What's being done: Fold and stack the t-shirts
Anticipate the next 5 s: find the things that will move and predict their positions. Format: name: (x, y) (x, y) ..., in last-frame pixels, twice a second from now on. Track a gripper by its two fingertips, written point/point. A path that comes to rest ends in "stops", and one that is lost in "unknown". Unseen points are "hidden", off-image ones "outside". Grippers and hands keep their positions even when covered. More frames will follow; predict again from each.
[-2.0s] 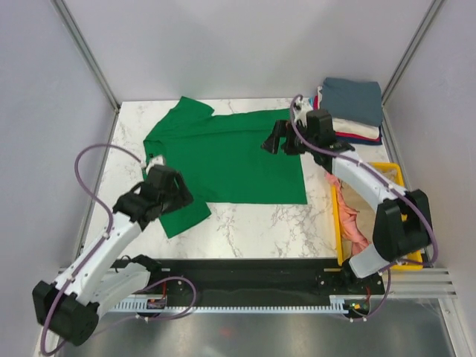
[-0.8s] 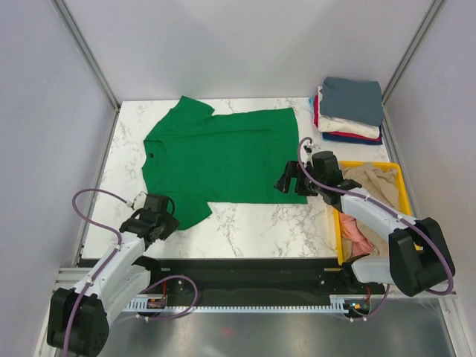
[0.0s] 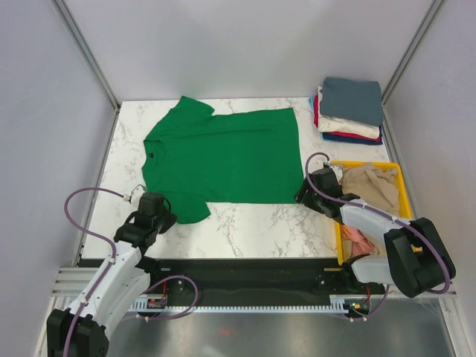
green t-shirt: (219, 161) (220, 161) (222, 162) (225, 162) (226, 154) (224, 150) stops
robot's left gripper: (173, 216)/(173, 216) (173, 215)/(173, 215) (172, 206)/(172, 206) (176, 202)/(176, 202) (175, 172)/(175, 172) (172, 152)/(172, 152) (174, 142)/(174, 142) (160, 147)/(173, 141) (150, 188)/(169, 174) (147, 195)/(162, 179) (147, 190)/(155, 178)
robot's right gripper: (295, 197)/(308, 203) (301, 202)/(303, 203) (306, 204)/(306, 204) (305, 201)/(305, 201) (301, 172)/(301, 172) (304, 162)/(304, 162) (303, 164)/(303, 164) (296, 151)/(311, 159) (292, 174)/(308, 181) (296, 178)/(311, 185) (301, 176)/(307, 179)

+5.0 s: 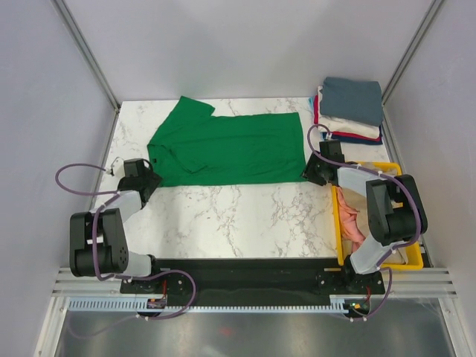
green t-shirt: (223, 148) (224, 149) (224, 159) (225, 171) stops
robot's left gripper: (147, 190)/(156, 178) (146, 177)/(146, 177) (139, 179)/(139, 179) (128, 211)/(135, 192) (126, 159)/(138, 142) (158, 117)/(170, 107) (171, 123)/(182, 115) (176, 123)/(185, 115) (183, 121)/(186, 119) (184, 126)/(184, 126) (184, 122)/(184, 122)
robot's right gripper: (301, 176)/(308, 179) (302, 179)/(302, 179) (307, 185)/(307, 185) (307, 202)/(318, 208) (305, 196)/(319, 203) (298, 192)/(311, 196) (297, 191)/(310, 195) (297, 196)/(311, 199) (299, 198)/(313, 202) (299, 184)/(313, 189) (296, 136)/(306, 139)

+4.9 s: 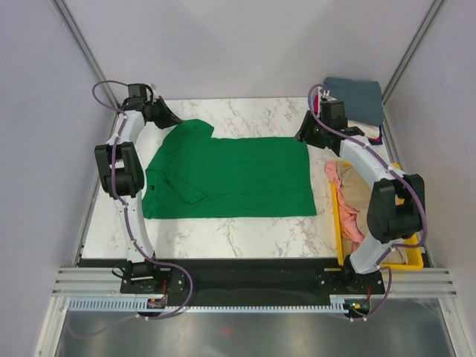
green t-shirt: (225, 175) (226, 175) (226, 176) (226, 176) (226, 176) (226, 176) (226, 176) (226, 176) (226, 175) (227, 179) (228, 185)
robot's left gripper: (183, 122)/(183, 122) (191, 131)/(191, 131) (192, 130)/(192, 130) (192, 130)/(192, 130) (192, 130)/(192, 130) (192, 130)/(192, 130) (192, 130)/(192, 130) (192, 130)/(192, 130) (180, 123)/(180, 123) (178, 140)/(178, 140) (164, 148)/(164, 148)
robot's right gripper: (296, 138)/(307, 141) (296, 132)/(306, 135) (299, 134)/(309, 136) (302, 135)/(304, 135) (303, 135)/(303, 135) (297, 136)/(310, 139) (300, 138)/(306, 139) (302, 139)/(302, 139) (301, 138)/(301, 138) (304, 148)/(304, 148) (307, 160)/(307, 160)

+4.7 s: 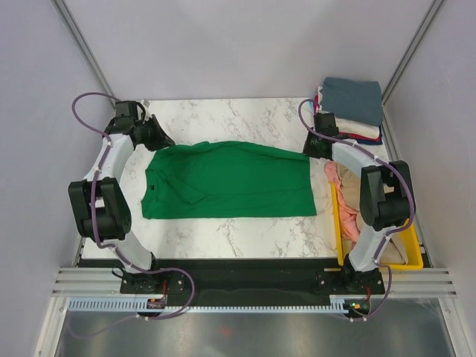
green t-shirt: (228, 181) (228, 187) (228, 189) (228, 189) (228, 189) (228, 187) (221, 200) (219, 202) (219, 202) (226, 178) (228, 167)
robot's left gripper: (173, 143)/(173, 143) (164, 155)/(164, 155) (159, 162)/(159, 162) (148, 179)/(161, 173) (165, 181)/(174, 175) (170, 184)/(177, 179) (234, 126)/(243, 123) (201, 114)/(212, 112) (167, 163)/(180, 162) (165, 170)/(178, 169) (168, 170)/(180, 169)
robot's right gripper: (306, 153)/(306, 153) (308, 161)/(308, 161) (309, 166)/(309, 166) (305, 165)/(320, 169) (277, 156)/(289, 158) (278, 176)/(289, 180) (219, 241)/(233, 239) (224, 189)/(240, 188) (212, 171)/(225, 171) (219, 130)/(233, 132) (216, 128)/(233, 128)

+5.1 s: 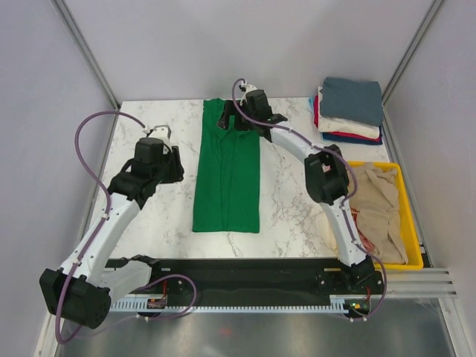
green t-shirt: (228, 167) (228, 167) (228, 167) (228, 167) (228, 167) (229, 167) (230, 167) (230, 169) (233, 167) (232, 153) (231, 148)
robot's left gripper: (171, 170)/(183, 170) (182, 207)/(193, 203) (183, 218)/(193, 213) (188, 222)/(197, 219) (195, 226)/(200, 224) (191, 226)/(200, 222) (195, 228)/(202, 225) (200, 229)/(200, 229) (205, 213)/(205, 213) (199, 165)/(199, 165) (202, 148)/(202, 148)
robot's right gripper: (219, 125)/(236, 125) (256, 197)/(274, 198) (252, 227)/(262, 228) (254, 229)/(256, 229) (254, 229)/(255, 229) (259, 227)/(259, 227) (261, 227)/(261, 227) (263, 228)/(263, 228) (266, 223)/(266, 223) (257, 156)/(257, 156) (256, 146)/(256, 146)

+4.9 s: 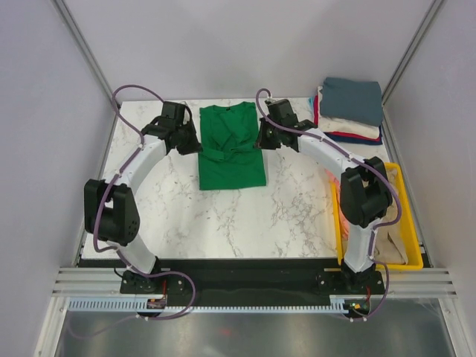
green t-shirt: (231, 148) (231, 146) (231, 146) (231, 146) (231, 146) (231, 146) (235, 159) (234, 171) (233, 171) (232, 167) (234, 161)
robot's left gripper: (202, 149)/(202, 149) (203, 134)/(212, 131) (190, 150)/(203, 144) (196, 188)/(206, 181) (199, 184)/(205, 180) (202, 183)/(202, 183) (202, 191)/(202, 191) (197, 204)/(197, 204) (194, 184)/(194, 184) (195, 157)/(195, 157) (200, 138)/(200, 138)
robot's right gripper: (256, 146)/(256, 146) (249, 130)/(264, 133) (261, 154)/(276, 158) (262, 178)/(268, 181) (264, 182)/(264, 182) (263, 182)/(263, 182) (272, 199)/(272, 199) (278, 200)/(278, 200) (274, 177)/(274, 177) (270, 153)/(270, 153) (269, 137)/(269, 137)

